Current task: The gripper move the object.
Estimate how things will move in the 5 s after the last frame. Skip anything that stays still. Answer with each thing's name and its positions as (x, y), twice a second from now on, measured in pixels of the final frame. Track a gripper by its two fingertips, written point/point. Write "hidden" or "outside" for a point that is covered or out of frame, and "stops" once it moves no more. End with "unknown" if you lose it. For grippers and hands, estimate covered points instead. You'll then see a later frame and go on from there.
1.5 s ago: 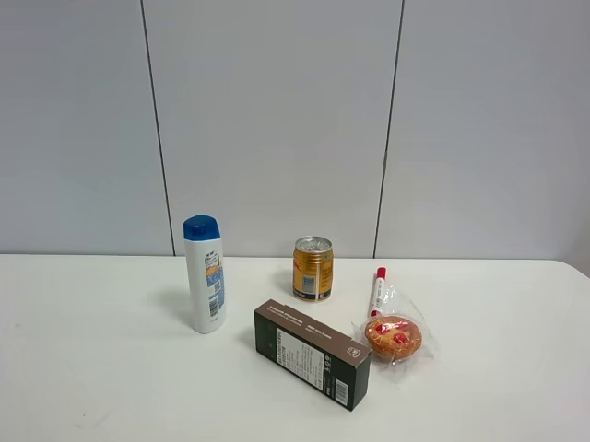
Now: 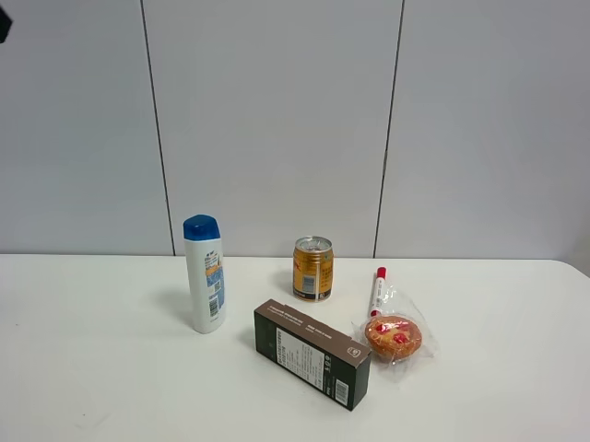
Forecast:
plastic-wrapped round pastry with red toppings: (394, 336) (394, 336) (394, 336) (394, 336) (394, 336) (394, 336) (394, 336) (393, 337) (388, 301) (379, 210) (351, 157)
black robot gripper: outside outside (310, 161)/(402, 169) (352, 231)/(442, 255) (371, 279)/(454, 309) (356, 316)/(431, 352) (351, 316)/(423, 348) (355, 337)/(411, 365) (362, 308)/(401, 327) (349, 214)/(393, 232) (322, 160)/(364, 176)

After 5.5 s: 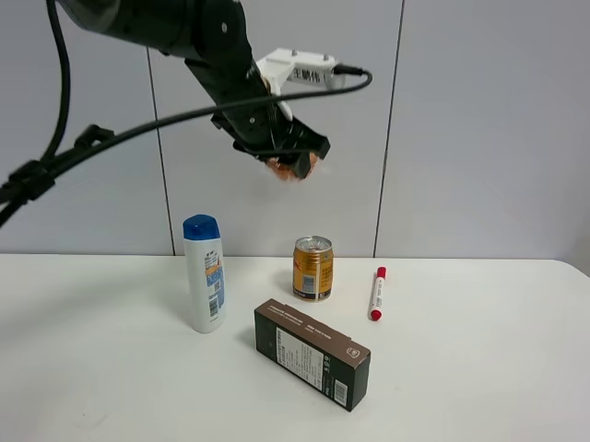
plastic-wrapped round pastry with red toppings: (292, 163) (277, 201) (255, 216) (214, 157) (189, 171) (183, 265) (195, 329) (198, 362) (199, 370) (193, 396) (194, 397)
black robot gripper: (271, 166)/(302, 179) (260, 203)/(286, 216) (239, 217)/(264, 230) (190, 157)/(224, 172) (163, 172)/(199, 189) (157, 269)/(192, 288) (172, 342)/(200, 356) (177, 379)/(203, 392) (177, 387)/(211, 406) (177, 380)/(219, 398) (154, 316)/(183, 328)

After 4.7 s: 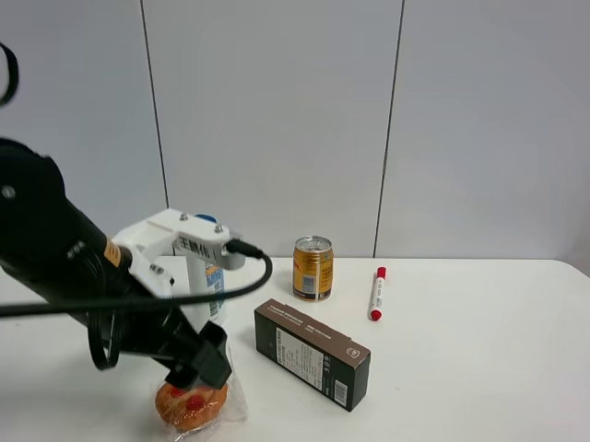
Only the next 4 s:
black robot gripper: (178, 372)/(219, 388) (135, 271)/(155, 282) (112, 219)/(121, 227) outside outside outside outside outside outside

